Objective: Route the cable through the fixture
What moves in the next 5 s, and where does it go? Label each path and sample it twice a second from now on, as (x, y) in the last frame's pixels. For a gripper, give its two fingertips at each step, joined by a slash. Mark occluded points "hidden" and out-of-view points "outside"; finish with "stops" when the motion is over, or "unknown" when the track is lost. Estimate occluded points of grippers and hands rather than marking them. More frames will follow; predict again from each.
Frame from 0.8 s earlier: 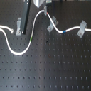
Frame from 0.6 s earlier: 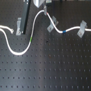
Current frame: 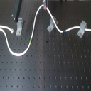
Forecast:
white cable with colored bands: (33, 30) (35, 30) (36, 29) (36, 29) (37, 29) (38, 29) (38, 29) (37, 29) (37, 29) (36, 29) (36, 29)
robot gripper: (45, 10)/(46, 9) (48, 9)/(49, 8) (48, 9)/(50, 8) (49, 9)/(51, 8) (49, 9)/(51, 8) (51, 10)/(53, 9) (51, 10)/(53, 10) (51, 12)/(52, 11) (50, 12)/(51, 12) (49, 14)/(50, 13) (48, 15)/(50, 14)

